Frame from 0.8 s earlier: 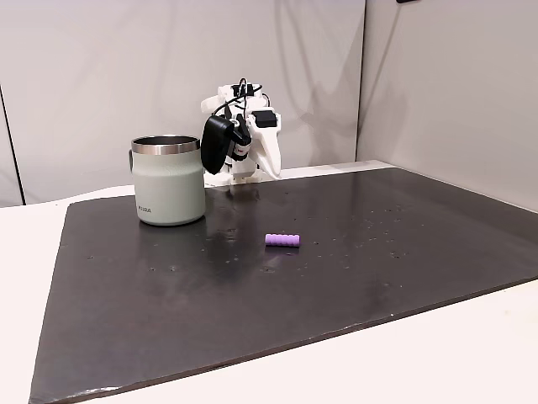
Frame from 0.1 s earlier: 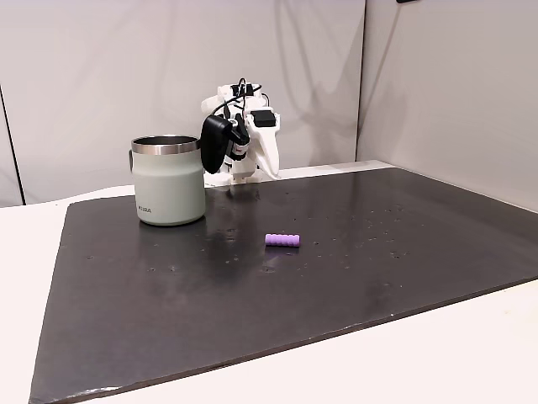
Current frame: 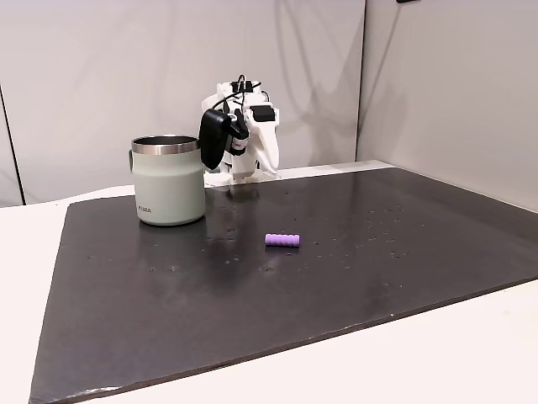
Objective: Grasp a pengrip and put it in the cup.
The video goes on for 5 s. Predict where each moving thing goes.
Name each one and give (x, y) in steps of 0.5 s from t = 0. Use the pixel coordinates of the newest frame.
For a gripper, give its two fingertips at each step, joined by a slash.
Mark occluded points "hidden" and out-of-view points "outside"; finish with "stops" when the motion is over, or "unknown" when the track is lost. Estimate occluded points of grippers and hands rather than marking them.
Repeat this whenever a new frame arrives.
purple pen grip: (282, 240) (282, 240) (282, 240) (282, 240) (282, 240) (282, 240) (282, 237) (280, 192) (256, 123) (201, 94) (177, 99)
white robot gripper: (277, 169)/(274, 173) (282, 142)/(280, 146) (286, 157)/(285, 161) (283, 189)/(283, 186) (280, 221)/(281, 212) (278, 245)/(280, 230) (279, 243)/(280, 234) (277, 195)/(278, 192) (253, 126)/(254, 125) (199, 95)/(201, 95) (175, 100)/(178, 100)

